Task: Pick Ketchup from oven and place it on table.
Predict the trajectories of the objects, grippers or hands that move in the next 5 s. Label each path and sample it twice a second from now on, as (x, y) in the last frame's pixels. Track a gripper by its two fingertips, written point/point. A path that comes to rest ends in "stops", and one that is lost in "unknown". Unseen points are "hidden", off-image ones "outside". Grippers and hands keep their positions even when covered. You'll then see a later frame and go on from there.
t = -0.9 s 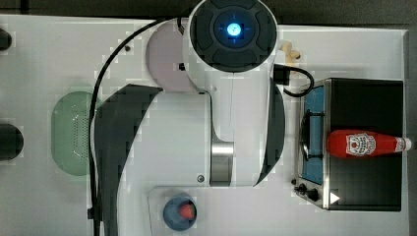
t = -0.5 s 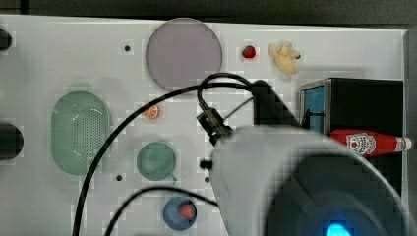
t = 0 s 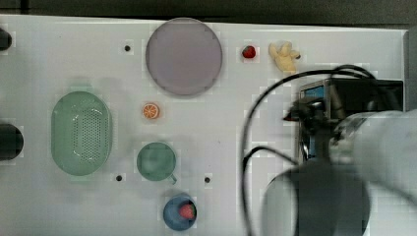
red ketchup bottle: hidden hidden hidden hidden hidden (351, 115) (266, 65) hidden (230, 112) (228, 127) hidden
gripper: (321, 164)/(303, 119) (381, 177)/(377, 138) (384, 166)/(385, 129) (362, 156)/(362, 123) (377, 152)/(379, 128) (373, 145)/(369, 116) (223, 103)/(204, 79) (224, 124)/(209, 104) (227, 143)/(215, 129) (225, 141)/(208, 122) (233, 111)/(214, 84)

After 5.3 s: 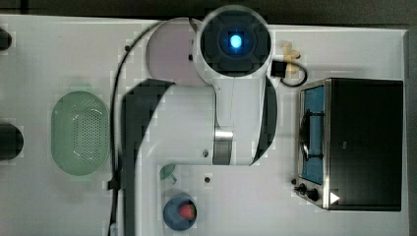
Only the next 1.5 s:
gripper: (232, 89)/(208, 57) (244, 106)/(216, 70) (242, 115)/(216, 81) (265, 117)/(240, 78)

